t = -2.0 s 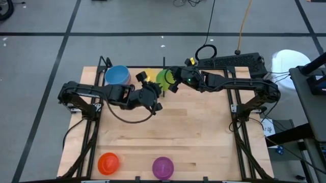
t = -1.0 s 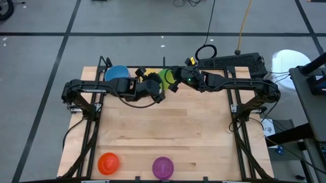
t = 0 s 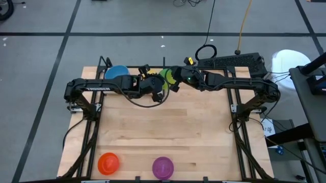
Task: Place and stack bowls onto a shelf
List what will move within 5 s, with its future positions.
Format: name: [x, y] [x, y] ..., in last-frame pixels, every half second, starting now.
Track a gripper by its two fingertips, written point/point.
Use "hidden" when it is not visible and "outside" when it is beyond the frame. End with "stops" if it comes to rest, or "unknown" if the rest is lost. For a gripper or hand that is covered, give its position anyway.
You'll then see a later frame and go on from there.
green bowl: [167, 79] [164, 78] [160, 78] [156, 77] [149, 73] [149, 74] [148, 75] stops
robot's left gripper: [159, 75]/[160, 78] [158, 74]/[158, 74] [156, 74]/[156, 74] [148, 68]/[148, 68] [143, 63]/[143, 63] [144, 66]/[144, 66] [142, 68]/[142, 68] [143, 66]/[144, 67] [145, 64]/[145, 65] [144, 65]/[144, 65] [143, 68]/[143, 68]
robot's right gripper: [169, 72]/[169, 72] [169, 73]/[169, 73] [166, 74]/[167, 72] [164, 72]/[166, 68] [168, 70]/[170, 65] [171, 68]/[173, 63] stops

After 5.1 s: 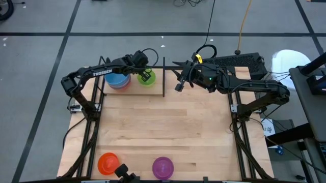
purple bowl: [163, 168] [163, 168] [163, 168] [163, 168] [164, 168] [165, 167] [166, 166] [167, 162] [164, 139] [159, 115] [154, 90]
robot's left gripper: [144, 67]/[144, 68] [140, 67]/[141, 68] [128, 72]/[128, 73] [117, 80]/[117, 81] stops
robot's right gripper: [171, 67]/[173, 62] [177, 97]/[176, 92] [180, 127]/[178, 122] [167, 147]/[165, 143] [167, 159]/[166, 155] [163, 157]/[163, 153] [165, 156]/[165, 153] [164, 153]/[164, 152] [162, 131]/[162, 131] [154, 90]/[154, 90] [155, 66]/[155, 66]

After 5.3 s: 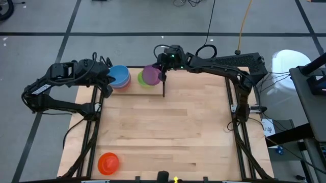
robot's right gripper: [152, 65]/[152, 65] [149, 71]/[149, 71] [148, 65]/[148, 65] [149, 64]/[149, 64] [149, 64]/[149, 64] [147, 68]/[147, 65] [152, 60]/[152, 57] [170, 65]/[170, 65] [172, 69]/[172, 69] [168, 73]/[168, 73] [165, 73]/[165, 73]

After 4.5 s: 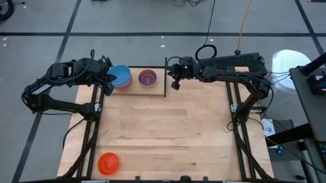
robot's left gripper: [116, 77]/[117, 78] [116, 77]/[117, 78] [115, 82]/[116, 83] [108, 106]/[108, 107] [107, 124]/[108, 124] [105, 134]/[105, 135] [111, 145]/[111, 147] [111, 155]/[111, 158] [108, 152]/[108, 154] [109, 152]/[109, 154] [110, 154]/[110, 154]
robot's right gripper: [168, 73]/[168, 73] [165, 73]/[165, 73] [168, 73]/[168, 73] [181, 74]/[181, 74] [190, 74]/[190, 74] stops

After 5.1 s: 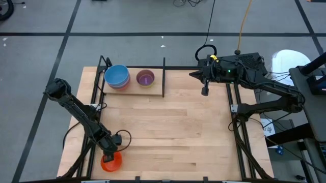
orange bowl: [112, 161] [121, 129] [131, 97] [138, 78] [142, 76] [144, 76] stops
robot's left gripper: [111, 153]/[111, 153] [127, 137]/[128, 137] [135, 86]/[135, 86] [137, 67]/[137, 67] [139, 69]/[140, 69] [139, 69]/[141, 70] [140, 57]/[142, 59] [128, 52]/[128, 52] [96, 56]/[97, 56] [68, 64]/[68, 64] [56, 76]/[56, 76]
robot's right gripper: [190, 74]/[190, 74] [190, 74]/[190, 74] [190, 74]/[190, 74] [191, 70]/[191, 70] [192, 69]/[192, 69] [192, 69]/[192, 69] [195, 68]/[195, 68] [220, 68]/[220, 68] [233, 76]/[233, 76] [241, 80]/[241, 80] [246, 85]/[246, 85]

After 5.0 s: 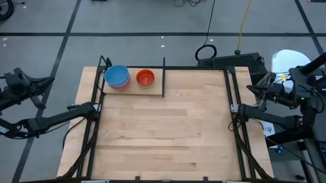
robot's left gripper: [56, 76]/[56, 76] [50, 86]/[50, 86] [54, 93]/[54, 93] [64, 97]/[65, 97] [88, 88]/[88, 88] [104, 83]/[105, 84] [122, 84]/[122, 84] [127, 92]/[127, 92] [127, 102]/[127, 103] [125, 112]/[125, 112] [125, 112]/[125, 113]
robot's right gripper: [246, 85]/[246, 85] [240, 89]/[240, 89] [230, 90]/[230, 90] [230, 89]/[230, 89] [235, 82]/[235, 82] [226, 82]/[226, 82] [214, 86]/[214, 86] [211, 88]/[211, 88] [209, 95]/[209, 95] [205, 103]/[205, 103] [205, 103]/[205, 103]

